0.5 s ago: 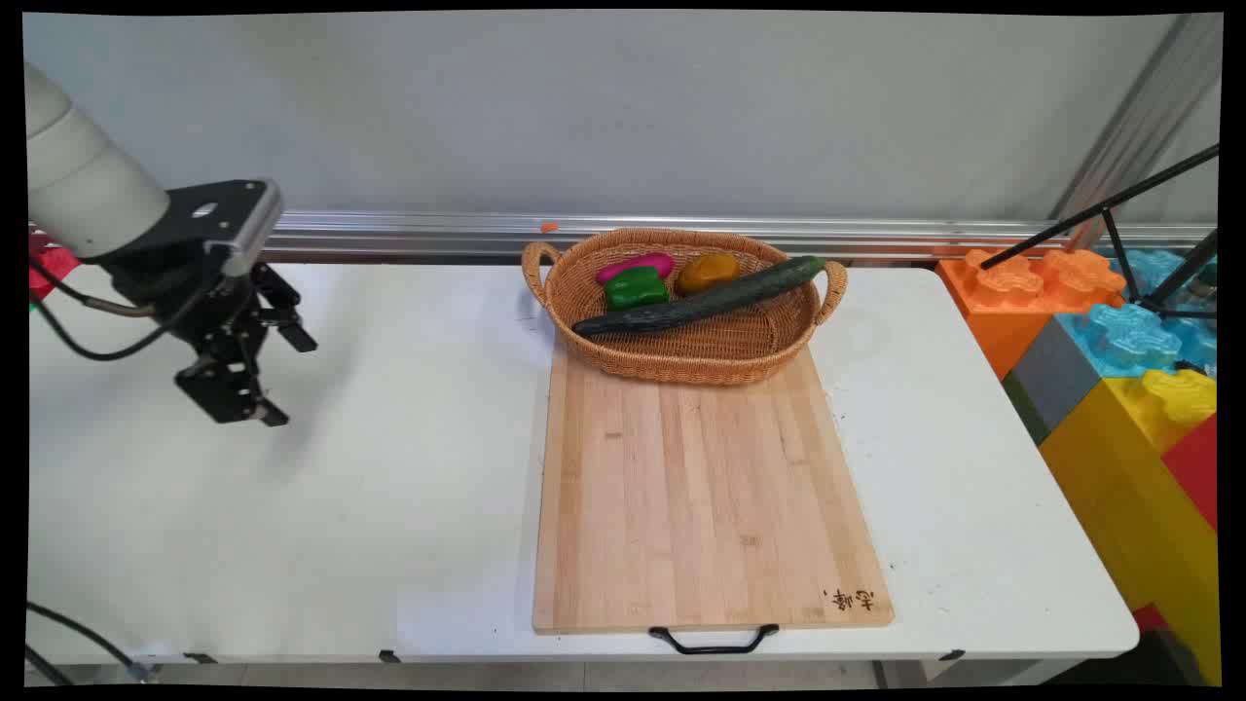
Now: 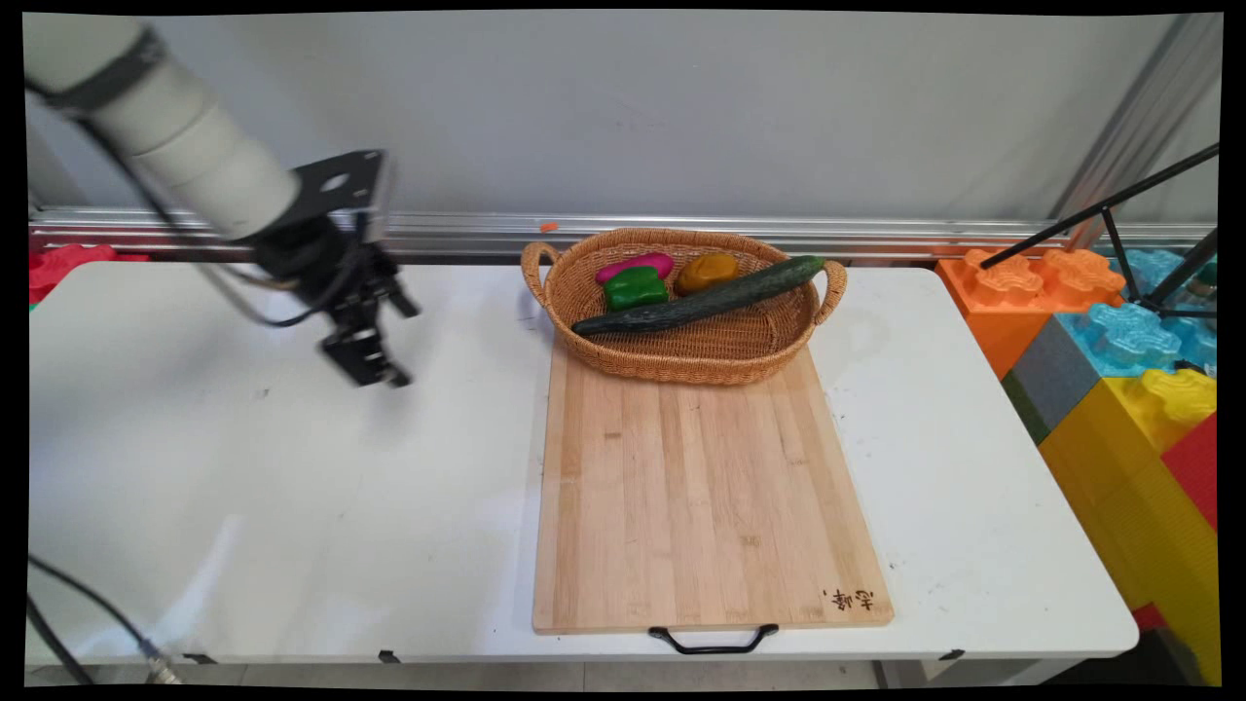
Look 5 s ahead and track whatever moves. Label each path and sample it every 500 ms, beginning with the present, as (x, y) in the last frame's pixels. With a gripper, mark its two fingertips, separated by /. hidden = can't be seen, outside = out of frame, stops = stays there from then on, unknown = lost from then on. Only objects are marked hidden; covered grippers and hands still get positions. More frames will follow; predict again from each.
dark green cucumber: (707, 300) (707, 300) (707, 300) (707, 300) (707, 301) (707, 302) (724, 284) (749, 234) (765, 302) (725, 360) (685, 419)
robot gripper: (405, 382)/(413, 313) (509, 358)/(509, 299) (613, 334)/(605, 284) (711, 312)/(695, 271) (717, 312)/(702, 278) (722, 313)/(708, 286) (742, 296)/(730, 269) (766, 252)/(755, 220) (785, 321)/(773, 284) (744, 384)/(735, 348) (703, 446)/(697, 411)

